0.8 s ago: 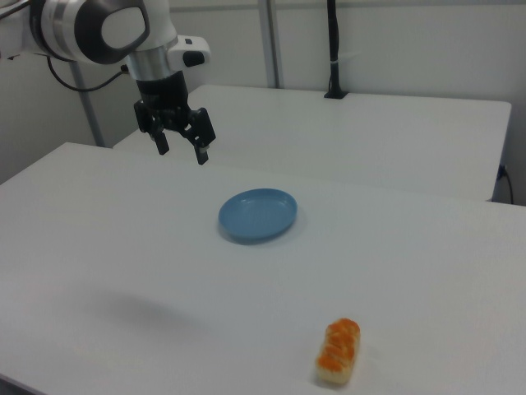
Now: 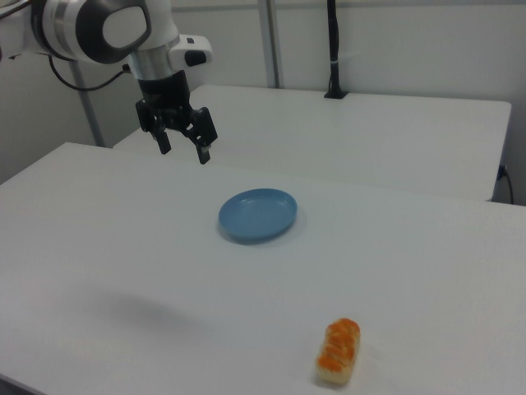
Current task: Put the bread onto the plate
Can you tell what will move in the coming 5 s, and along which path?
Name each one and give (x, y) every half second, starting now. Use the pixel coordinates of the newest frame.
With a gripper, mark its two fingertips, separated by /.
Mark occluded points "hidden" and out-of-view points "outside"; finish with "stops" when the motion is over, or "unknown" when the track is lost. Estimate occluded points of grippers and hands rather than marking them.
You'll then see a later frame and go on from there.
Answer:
bread roll: (338, 351) (338, 351) (338, 351) (338, 351) (338, 351) (338, 351) (331, 334) (307, 270) (284, 207) (266, 190) (260, 200)
gripper: (204, 161)/(169, 152) (225, 165)/(185, 161) (274, 205)/(229, 204) (327, 280)/(280, 276) (351, 320)/(305, 313) (362, 345)/(316, 336) (355, 368)/(326, 355) (343, 283)/(318, 270) (293, 207)/(274, 195) (273, 200)/(256, 191) (266, 212)/(248, 205)

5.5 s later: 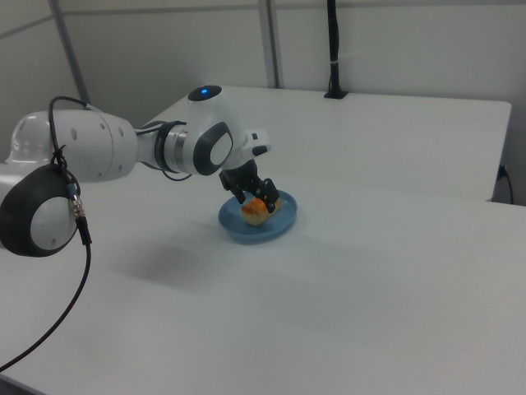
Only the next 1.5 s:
gripper: (271, 210)/(244, 202) (273, 181)/(246, 171) (232, 155)/(204, 141) (193, 159)/(165, 146)

